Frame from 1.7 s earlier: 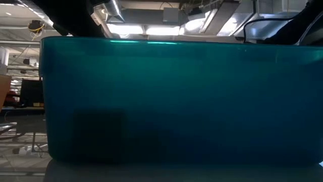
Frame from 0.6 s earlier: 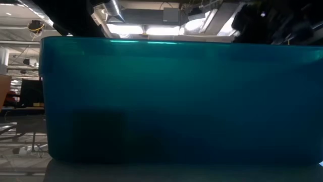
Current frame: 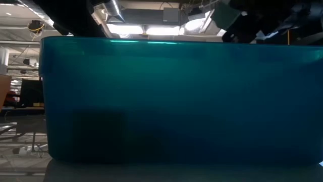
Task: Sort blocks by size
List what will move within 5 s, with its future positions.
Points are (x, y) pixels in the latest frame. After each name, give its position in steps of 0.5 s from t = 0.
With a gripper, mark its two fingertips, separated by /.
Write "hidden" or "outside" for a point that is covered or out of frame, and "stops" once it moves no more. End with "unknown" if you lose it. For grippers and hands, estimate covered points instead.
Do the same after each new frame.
right gripper: (218, 18)/(237, 18) (199, 36)/(237, 41) (209, 28)/(239, 37) (212, 45)/(240, 51) outside outside outside outside outside outside outside

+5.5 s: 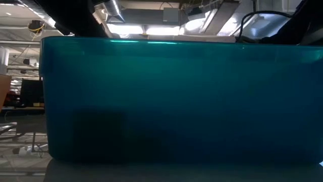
large yellow block: hidden hidden hidden hidden (222, 29) (245, 66) (273, 111) (290, 139) stops

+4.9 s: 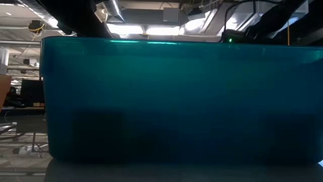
right gripper: outside outside outside outside outside (228, 17)/(239, 18) (220, 34)/(231, 35) (213, 57)/(224, 59) (206, 59)/(228, 65) (194, 53)/(222, 61) outside

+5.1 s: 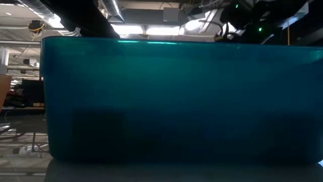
right gripper: outside outside outside outside outside outside (215, 53)/(232, 55) (215, 40)/(232, 38) (218, 41)/(239, 39) (223, 47)/(247, 46) (227, 53)/(255, 53)

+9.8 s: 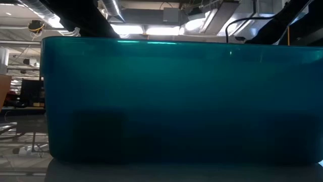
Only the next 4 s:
right gripper: outside outside (220, 56)/(235, 57) (213, 48)/(224, 47) (214, 59)/(230, 60) outside outside outside outside

